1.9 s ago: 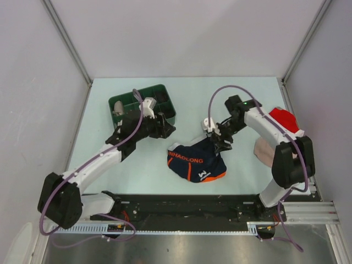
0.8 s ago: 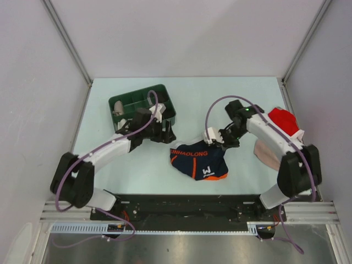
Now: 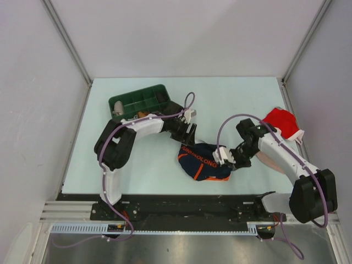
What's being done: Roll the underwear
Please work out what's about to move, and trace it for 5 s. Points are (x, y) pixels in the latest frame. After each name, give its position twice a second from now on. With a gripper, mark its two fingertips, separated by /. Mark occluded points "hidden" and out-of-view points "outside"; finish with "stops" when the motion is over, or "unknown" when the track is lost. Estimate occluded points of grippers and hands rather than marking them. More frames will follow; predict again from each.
navy underwear with orange trim: (205, 161) (208, 162) (208, 162) (205, 150) (200, 134) (195, 153) (199, 153) (203, 153) (203, 153) (202, 155) (201, 158)
robot's left gripper: (184, 143)/(194, 146) (192, 135)/(201, 140) (196, 145)/(196, 146) (183, 130)/(183, 130) (151, 105)/(151, 105) (150, 134)/(150, 134) (164, 118)/(177, 118) (157, 148)/(169, 150) (167, 156)/(176, 157) (170, 160)/(170, 160) (162, 153)/(162, 153)
robot's right gripper: (233, 170)/(233, 170) (236, 179)/(236, 179) (236, 179)/(236, 179) (237, 154)/(237, 154) (244, 119)/(244, 119) (236, 143)/(236, 143) (241, 129)/(244, 125) (234, 173)/(232, 163) (234, 174)/(230, 164) (234, 175)/(230, 167) (237, 173)/(237, 173)

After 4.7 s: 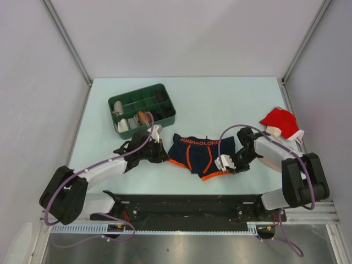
navy underwear with orange trim: (202, 156) (200, 161) (198, 164) (198, 164) (201, 160) (205, 153) (219, 145) (221, 145) (221, 145) (221, 144) (220, 140)
robot's left gripper: (169, 158)/(169, 158) (161, 151)/(161, 151) (153, 169)/(160, 167) (143, 158)/(155, 155) (147, 166)/(159, 163) (156, 153)/(168, 152) (166, 136)/(178, 138) (187, 116)/(198, 120) (192, 117)/(203, 120) (192, 117)/(201, 119) (195, 116)/(203, 117)
robot's right gripper: (233, 173)/(232, 171) (237, 178)/(236, 177) (210, 158)/(209, 151) (183, 152)/(184, 146) (187, 146)/(187, 146) (202, 132)/(202, 132) (225, 125)/(225, 125) (230, 112)/(236, 108) (218, 118)/(224, 114) (223, 116)/(225, 115) (224, 116)/(224, 115)

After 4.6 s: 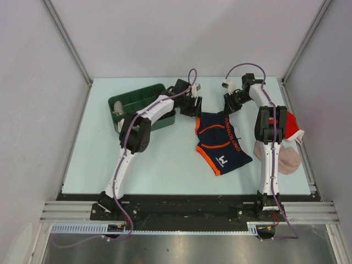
navy underwear with orange trim: (221, 143) (220, 139) (219, 135) (218, 131) (220, 135) (222, 138) (227, 140) stops
robot's left gripper: (193, 117)/(202, 118) (198, 116)/(202, 117) (199, 118)/(199, 118) (197, 102)/(197, 102) (200, 122)/(200, 122) (211, 129)/(211, 129) (217, 141)/(217, 141) (215, 151)/(217, 152) (207, 145)/(216, 150) (202, 128)/(212, 129) (198, 133)/(208, 137)
robot's right gripper: (223, 116)/(225, 115) (223, 117)/(223, 116) (223, 117)/(223, 117) (226, 101)/(226, 101) (229, 118)/(229, 118) (237, 121)/(237, 121) (240, 133)/(240, 133) (244, 145)/(244, 143) (247, 143)/(248, 138) (241, 143)/(241, 142) (245, 145)/(245, 144)

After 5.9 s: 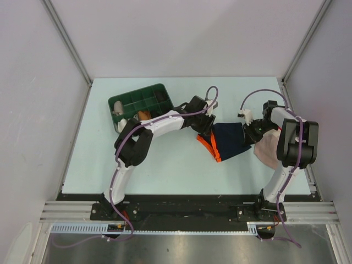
robot's left gripper: (204, 131)/(211, 134) (207, 130)/(207, 130) (201, 126)/(206, 130) (185, 124)/(196, 131) (158, 122)/(175, 128) (160, 131)/(175, 137) (175, 134)/(189, 142) (193, 133)/(204, 142) (198, 132)/(209, 141) (204, 128)/(214, 137) (207, 127)/(216, 134)
robot's right gripper: (245, 145)/(246, 144) (246, 145)/(246, 144) (246, 145)/(247, 144) (226, 141)/(228, 136) (202, 141)/(208, 133) (209, 138)/(215, 132) (215, 138)/(215, 138) (215, 137)/(217, 135) (218, 139)/(218, 139) (220, 140)/(220, 140) (222, 140)/(222, 140)

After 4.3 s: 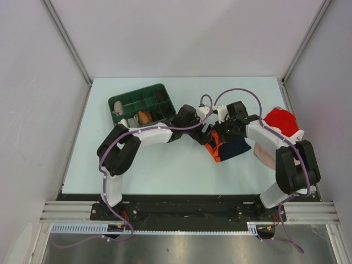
robot's left gripper: (201, 130)/(211, 140) (206, 127)/(216, 136) (204, 133)/(212, 140) (205, 135)/(207, 136) (198, 132)/(203, 134) (192, 124)/(200, 127) (189, 129)/(198, 131) (202, 136)/(209, 136) (206, 135)/(213, 134) (202, 131)/(206, 130) (197, 130)/(200, 129)
robot's right gripper: (219, 141)/(219, 141) (222, 140)/(222, 140) (221, 137)/(221, 137) (222, 138)/(222, 138) (216, 146)/(216, 146) (210, 155)/(212, 153) (218, 137)/(222, 131) (228, 155)/(228, 146) (232, 158)/(231, 149) (232, 155)/(232, 153) (233, 156)/(233, 156)

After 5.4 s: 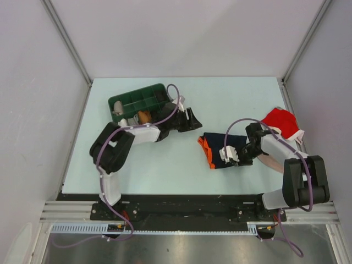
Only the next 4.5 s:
navy underwear with orange trim: (224, 150) (226, 156) (228, 162) (228, 163) (228, 163) (227, 165) (227, 164) (226, 164) stops
robot's left gripper: (193, 127)/(201, 125) (193, 139)/(200, 153) (204, 168)/(204, 185) (216, 169)/(215, 184) (217, 169)/(216, 180) (215, 178)/(215, 178) (216, 171)/(216, 171) (214, 171)/(214, 171) (211, 171)/(210, 177) (215, 149)/(216, 152)
robot's right gripper: (235, 165)/(235, 165) (235, 181)/(234, 178) (239, 185)/(237, 174) (240, 184)/(238, 175) (238, 178)/(238, 176) (240, 181)/(239, 179) (240, 175)/(240, 175) stops

